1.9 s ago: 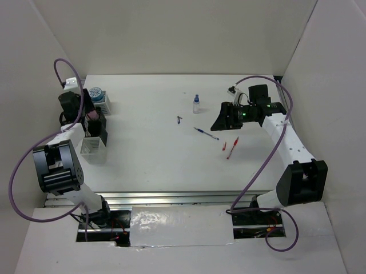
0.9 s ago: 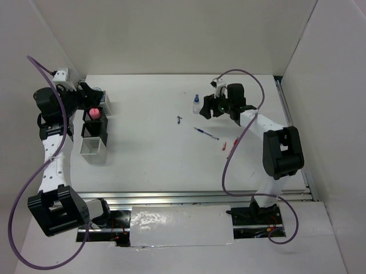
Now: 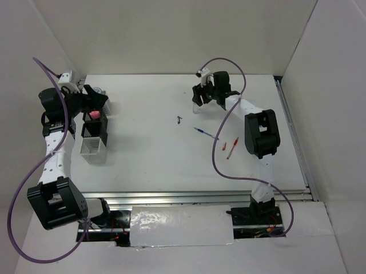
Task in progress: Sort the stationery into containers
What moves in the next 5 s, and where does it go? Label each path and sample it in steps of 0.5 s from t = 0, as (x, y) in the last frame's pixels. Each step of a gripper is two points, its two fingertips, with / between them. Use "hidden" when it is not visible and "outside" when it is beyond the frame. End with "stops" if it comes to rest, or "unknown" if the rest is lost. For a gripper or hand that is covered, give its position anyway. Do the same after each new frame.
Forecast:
clear spray bottle with blue cap: (196, 104) (186, 107) (177, 109) (166, 121) (161, 127) (159, 127) (158, 127) (149, 126) (113, 123) (83, 119) (84, 118)
robot's left gripper: (94, 96)/(107, 96) (94, 96)/(107, 95) (130, 108)/(139, 114) (149, 117)/(156, 126) (155, 121)/(160, 131) (157, 123)/(162, 130) (157, 123)/(162, 130) (158, 125)/(161, 130) (109, 117)/(115, 118) (77, 118)/(83, 117) (81, 117)/(88, 117)
robot's right gripper: (192, 100)/(200, 94) (193, 99)/(196, 97) (182, 98)/(185, 96) (159, 117)/(161, 114) (156, 120)/(158, 117) (154, 120)/(157, 117) (152, 121)/(154, 118) (150, 123)/(156, 114) (170, 95)/(180, 87) (177, 103)/(186, 98) (182, 108)/(191, 103)

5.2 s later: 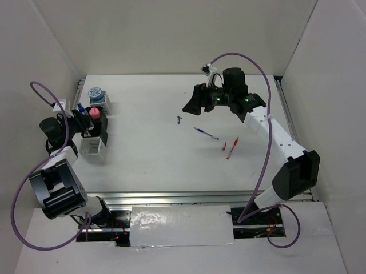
clear spray bottle with blue cap: (87, 117) (89, 124) (92, 135) hidden hidden hidden hidden hidden hidden (92, 135) (92, 135)
red pen cap: (224, 146) (224, 146) (224, 146) (224, 146) (224, 146) (224, 146) (223, 145) (215, 139) (194, 121) (185, 114) (180, 119)
robot's left gripper: (83, 115)/(90, 115) (80, 116)/(93, 114) (84, 101)/(98, 104) (124, 106)/(135, 113) (125, 116)/(135, 121) (125, 117)/(136, 122) (125, 117)/(136, 122) (130, 118)/(141, 123) (153, 120)/(160, 123) (165, 119)/(174, 123) (173, 121)/(182, 126)
robot's right gripper: (183, 109)/(192, 105) (185, 108)/(194, 104) (194, 113)/(200, 109) (227, 128)/(231, 128) (223, 137)/(227, 137) (224, 143)/(228, 143) (222, 146)/(225, 146) (215, 137)/(217, 137) (193, 121)/(194, 121) (184, 113)/(185, 113) (180, 117)/(181, 118)

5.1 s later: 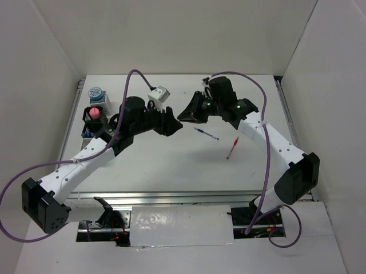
red pen cap: (179, 120) hidden hidden (170, 120) (175, 123) (174, 121) (174, 120) (174, 121) (174, 122) (162, 125) (155, 129)
robot's left gripper: (174, 120)/(183, 125) (176, 119)/(182, 122) (176, 121)/(177, 122) (171, 123)/(172, 124) (175, 126)/(176, 126) (175, 123)/(176, 123) (175, 122)/(176, 123) (175, 122)/(179, 124) (175, 123)/(177, 124) (163, 127)/(165, 128) (156, 131)/(157, 132)
robot's right gripper: (179, 118)/(180, 119) (177, 118)/(179, 119) (174, 117)/(179, 120) (181, 108)/(187, 112) (176, 110)/(180, 113) (175, 114)/(178, 116) (176, 114)/(177, 114) (175, 116)/(175, 116) (175, 116)/(175, 116) (219, 106)/(222, 107) (238, 141)/(243, 142)

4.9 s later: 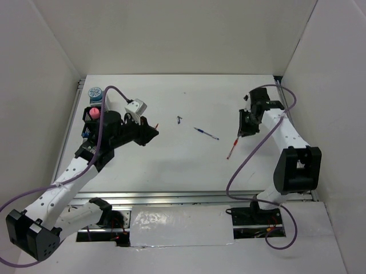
red pen cap: (155, 129) (153, 129) (150, 129) (149, 132) (150, 141) (146, 150) (146, 159) (147, 164) (148, 167) (149, 169) (150, 171)
red pen: (233, 148) (233, 148) (233, 148) (226, 148) (198, 148) (179, 161) (172, 173) (169, 181) stops
robot's left gripper: (157, 130)/(158, 131) (153, 132)/(155, 133) (151, 130)/(152, 131) (150, 132)/(152, 133) (151, 138)/(151, 141) (147, 148)/(147, 150) (146, 154)/(146, 155) (149, 163)/(149, 164) (150, 165)/(150, 167) stops
robot's right gripper: (239, 135)/(242, 136) (231, 149)/(237, 150) (229, 153)/(233, 154) (232, 150)/(232, 150) (206, 147)/(206, 147) (185, 163)/(185, 163) (179, 179)/(179, 179) (176, 186)/(176, 186) stops

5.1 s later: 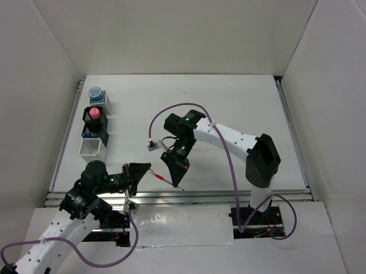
red pen cap: (150, 171) (150, 171) (150, 170) (150, 171) (150, 166) (151, 163) (153, 166) (158, 172) (160, 157) (160, 137) (161, 129)
red pen: (167, 180) (168, 180) (167, 180) (166, 180) (164, 174) (164, 169) (166, 172) (170, 178) (170, 153) (167, 124) (167, 113)
robot's left gripper: (151, 165)/(151, 166) (151, 165)/(151, 166) (151, 165)/(151, 166) (152, 167)/(151, 169) (152, 163)/(151, 165) (153, 160)/(152, 162) (157, 167)/(156, 169) (159, 171)/(158, 174) (164, 153)/(164, 155) (161, 135)/(162, 137) (164, 132)/(165, 133)
robot's right gripper: (174, 186)/(174, 186) (175, 186)/(175, 186) (174, 185)/(174, 185) (173, 185)/(173, 185) (170, 179)/(170, 179) (170, 173)/(170, 173) (169, 165)/(171, 165) (190, 126)/(193, 127) (230, 94)/(241, 88) (201, 106)/(204, 101) (183, 94)/(187, 92)

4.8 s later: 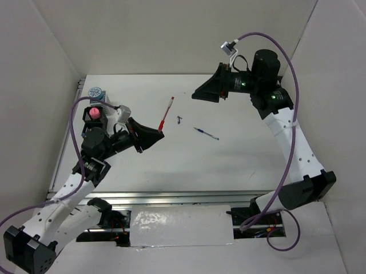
red pen cap: (160, 130) (161, 127) (164, 128) (167, 130) (166, 128) (166, 125) (167, 127) (168, 129) (168, 132) stops
red pen: (166, 114) (168, 111) (171, 112) (174, 113) (173, 111) (171, 109) (170, 111) (169, 113) (168, 117) stops
robot's left gripper: (163, 132)/(164, 134) (164, 131)/(165, 132) (167, 132)/(168, 133) (170, 134)/(170, 136) (167, 130)/(168, 131) (169, 129)/(169, 130) (170, 129)/(171, 130) (171, 132)/(172, 133) (171, 136)/(172, 137) stops
robot's right gripper: (191, 95)/(194, 91) (174, 91)/(178, 93) (171, 92)/(173, 94) (169, 94)/(171, 95) (168, 95)/(170, 96) (169, 95)/(169, 95) (167, 95)/(167, 95) (162, 99)/(163, 99) (162, 104)/(163, 104) stops

